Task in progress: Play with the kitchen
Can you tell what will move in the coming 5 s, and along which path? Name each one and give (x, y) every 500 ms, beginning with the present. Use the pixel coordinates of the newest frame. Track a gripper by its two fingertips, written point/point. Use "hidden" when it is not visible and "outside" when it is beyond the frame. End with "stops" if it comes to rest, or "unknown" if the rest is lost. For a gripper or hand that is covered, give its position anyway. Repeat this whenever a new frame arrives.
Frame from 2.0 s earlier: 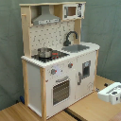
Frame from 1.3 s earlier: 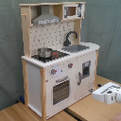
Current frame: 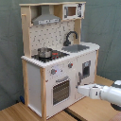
white robot gripper: (76, 87)/(85, 85) (73, 84)/(81, 84) (69, 80)/(76, 82) (66, 77)/(72, 81) (64, 74)/(70, 79) (62, 71)/(67, 78) (58, 70)/(63, 77) (55, 70)/(59, 76) (51, 69)/(55, 76) (51, 70)/(55, 75) (52, 70)/(55, 74)

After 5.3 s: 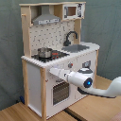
white robot gripper: (52, 71)/(55, 73) (52, 71)/(56, 72) (51, 72)/(56, 71) (51, 72)/(56, 71) (51, 73)/(56, 70) (51, 74)/(56, 69) (50, 74)/(57, 68) (49, 74)/(57, 68) (49, 74)/(57, 70) (52, 77)/(60, 73) (55, 80)/(64, 77)

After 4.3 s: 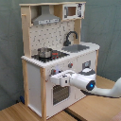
white robot gripper: (51, 76)/(59, 71) (54, 79)/(63, 76) (57, 82)/(66, 79) (60, 83)/(69, 82) (64, 83)/(72, 84) (68, 83)/(75, 85) (72, 81)/(78, 86) (76, 80)/(81, 86) (78, 79)/(82, 86) (78, 79)/(82, 87) (76, 77)/(79, 86)

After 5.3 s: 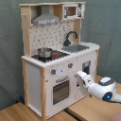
white oven door with window: (61, 93) (61, 93) (61, 93) (61, 93) (62, 94) (64, 95) (65, 96) (66, 97) (67, 99) stops
white robot gripper: (75, 76)/(77, 85) (72, 75)/(74, 85) (68, 75)/(70, 85) (66, 75)/(68, 85) (67, 77)/(68, 84) (68, 79)/(69, 83) (70, 81)/(70, 83) (71, 82)/(71, 85) (72, 84)/(72, 87) (72, 85)/(72, 87) (72, 83)/(73, 92)

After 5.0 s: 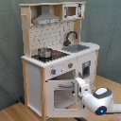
white robot gripper: (72, 83)/(73, 92) (70, 84)/(72, 94) (69, 84)/(72, 93) (68, 81)/(71, 90) (67, 79)/(71, 86) (66, 75)/(71, 82) (65, 71)/(71, 78) (65, 70)/(71, 76) (65, 68)/(71, 74) (66, 66)/(72, 72) (68, 64)/(75, 70)

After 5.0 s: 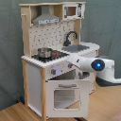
white robot gripper: (68, 64)/(75, 70) (69, 66)/(77, 71) (70, 69)/(79, 73) (72, 72)/(82, 74) (73, 74)/(83, 75) (73, 76)/(83, 76) (72, 78)/(82, 78) (72, 80)/(82, 80) (71, 81)/(81, 82) (70, 83)/(81, 84) (70, 83)/(81, 84)

